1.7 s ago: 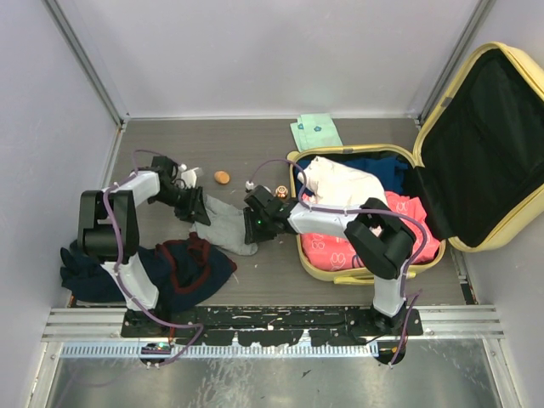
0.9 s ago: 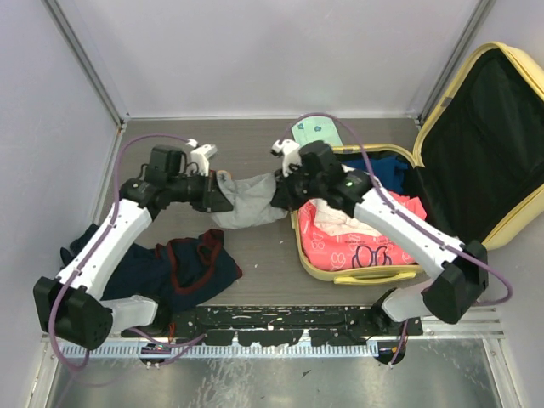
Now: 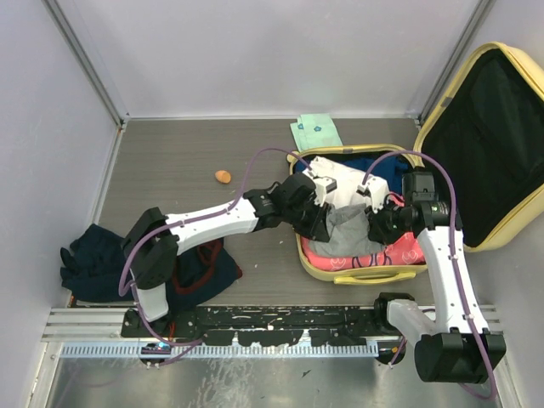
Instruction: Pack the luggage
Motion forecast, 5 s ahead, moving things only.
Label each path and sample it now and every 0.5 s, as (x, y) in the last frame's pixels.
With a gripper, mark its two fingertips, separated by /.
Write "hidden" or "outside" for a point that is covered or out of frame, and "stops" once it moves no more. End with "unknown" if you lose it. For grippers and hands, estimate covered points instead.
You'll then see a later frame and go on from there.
mint green flowered cloth: (316, 133) (316, 133) (316, 133) (316, 133) (316, 133) (316, 133) (316, 133) (316, 133) (308, 132) (290, 132) (264, 140)
robot's left gripper: (325, 237)/(327, 238) (305, 227)/(324, 239) (313, 217)/(322, 231) (319, 238)/(325, 246) (313, 220)/(325, 243) (273, 165)/(291, 181) (255, 148)/(276, 146) (243, 152)/(265, 149) (235, 160)/(257, 157) (212, 155)/(234, 148) (227, 153)/(244, 146)
robot's right gripper: (370, 236)/(372, 235) (370, 240)/(389, 222) (364, 233)/(371, 225) (358, 248)/(367, 239) (360, 223)/(378, 202) (354, 182)/(378, 166) (344, 131)/(370, 129) (326, 125)/(350, 125) (319, 143)/(340, 143) (298, 144)/(309, 142) (272, 153)/(280, 148)

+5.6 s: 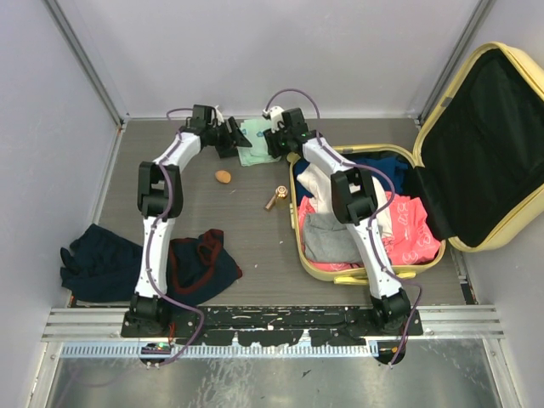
mint green flowered cloth: (259, 142) (259, 139) (269, 121) (333, 144) (384, 209) (396, 222) (402, 229) stops
robot's left gripper: (240, 154)/(252, 146) (255, 151)/(256, 151) (259, 125)/(259, 124) (326, 153)/(327, 153) (377, 219)/(378, 219) (369, 232)/(384, 238) (344, 189)/(366, 202) (266, 172)/(284, 186) (253, 190)/(261, 212) (276, 181)/(279, 200) (283, 187)/(284, 198)
robot's right gripper: (268, 154)/(275, 149) (265, 154)/(266, 154) (272, 123)/(273, 123) (351, 149)/(351, 148) (402, 219)/(403, 219) (422, 234)/(424, 233) (424, 221)/(450, 205) (396, 247)/(413, 232) (374, 241)/(387, 234) (374, 209)/(396, 198) (371, 203)/(394, 195)

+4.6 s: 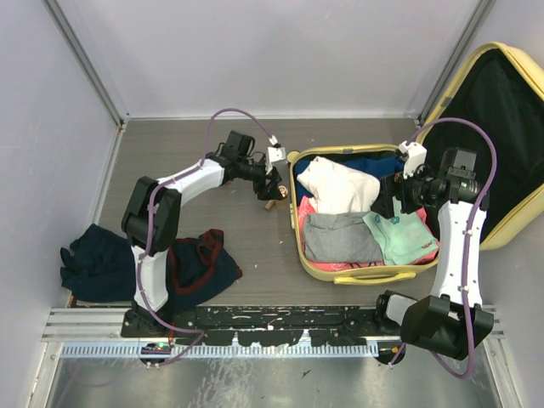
small gold-capped bottle: (281, 196) (281, 193) (271, 190) (278, 184) (287, 183) (298, 183) (327, 183) (371, 190) (407, 186) (408, 184) (404, 187)
robot's left gripper: (281, 181)/(283, 197) (283, 188)/(284, 196) (271, 184)/(273, 192) (273, 172)/(276, 178) (285, 187)/(289, 190) (290, 184)/(294, 186) (277, 180)/(289, 189) (264, 181)/(278, 190) (250, 170)/(267, 176) (240, 168)/(257, 174) (245, 181)/(259, 187)
robot's right gripper: (372, 207)/(395, 197) (370, 202)/(394, 194) (357, 190)/(379, 181) (311, 187)/(327, 171) (291, 205)/(301, 185) (286, 200)/(292, 192) (318, 199)/(327, 192) (361, 205)/(373, 201) (397, 182)/(409, 179) (397, 183)/(416, 177) (391, 167)/(416, 160)

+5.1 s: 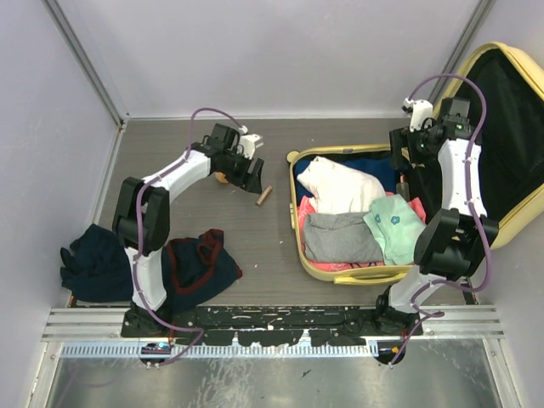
slim rose-gold cosmetic tube: (264, 196) hidden hidden (251, 157) (257, 131) (261, 128) (264, 128) (294, 130) (367, 148) (406, 192) (403, 193)
robot's left gripper: (248, 184)/(261, 191) (255, 195)/(266, 205) (258, 199)/(261, 201) (251, 156)/(254, 157) (258, 141)/(260, 141) (263, 137)/(264, 137) (265, 137)/(266, 137) (258, 147)/(273, 149) (234, 161)/(255, 165) (211, 165)/(234, 168) (209, 172)/(230, 176)
robot's right gripper: (389, 164)/(415, 157) (364, 155)/(390, 148) (352, 151)/(375, 146) (309, 139)/(325, 134) (265, 131)/(276, 121) (258, 123)/(272, 120) (256, 128)/(264, 127) (286, 123)/(291, 123) (374, 151)/(381, 151) (405, 189)/(412, 188) (396, 187)/(422, 181)

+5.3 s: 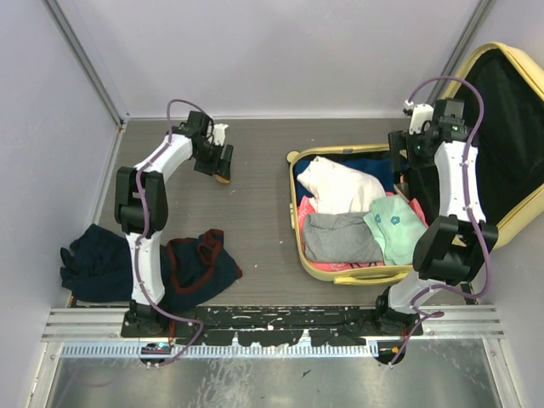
orange makeup sponge: (223, 177) (228, 173) (247, 177) (276, 186) (308, 178) (315, 168) (362, 151) (397, 174) (407, 185) stops
robot's left gripper: (213, 175)/(229, 178) (224, 178)/(225, 178) (243, 170)/(244, 171) (268, 185)/(269, 186) (311, 175)/(311, 177) (313, 168)/(313, 170) (299, 155)/(311, 191) (280, 166)/(294, 196) (268, 166)/(284, 192) (266, 170)/(282, 195) (261, 168)/(280, 191)
robot's right gripper: (391, 168)/(420, 164) (361, 140)/(388, 137) (342, 149)/(363, 146) (335, 171)/(347, 170) (314, 168)/(321, 170) (313, 165)/(314, 165) (363, 147)/(364, 147) (399, 173)/(399, 173) (396, 183)/(412, 178) (399, 150)/(428, 141) (437, 107)/(478, 88)

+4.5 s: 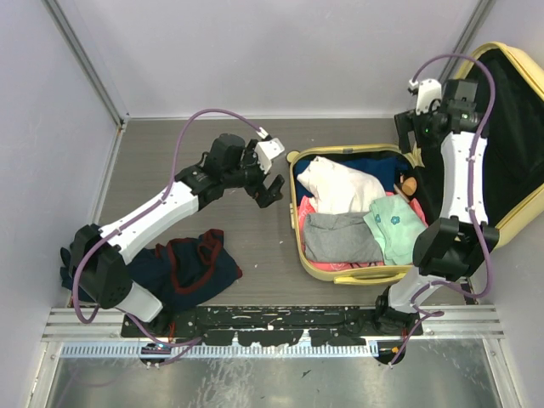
yellow hard-shell suitcase: (418, 172) (418, 172) (418, 172) (418, 172) (416, 172) (397, 176) (370, 201) (370, 202) (371, 202) (363, 203) (345, 203)
robot's left gripper: (266, 170)/(282, 195) (261, 167)/(280, 190) (260, 167)/(279, 188) (259, 166)/(279, 187) (256, 165)/(277, 184) (260, 159)/(281, 174) (279, 167)/(297, 175) (273, 187)/(289, 197) (260, 193)/(275, 203) (246, 199)/(261, 203) (220, 199)/(236, 196)
robot's right gripper: (400, 147)/(429, 138) (441, 105)/(483, 86) (501, 82)/outside (529, 85)/(542, 77) (501, 82)/(505, 80) (411, 99)/(415, 95) (305, 184)/(318, 158) (359, 147)/(382, 136) (449, 167)/(465, 167) (434, 227)/(446, 226) (396, 243)/(407, 241)

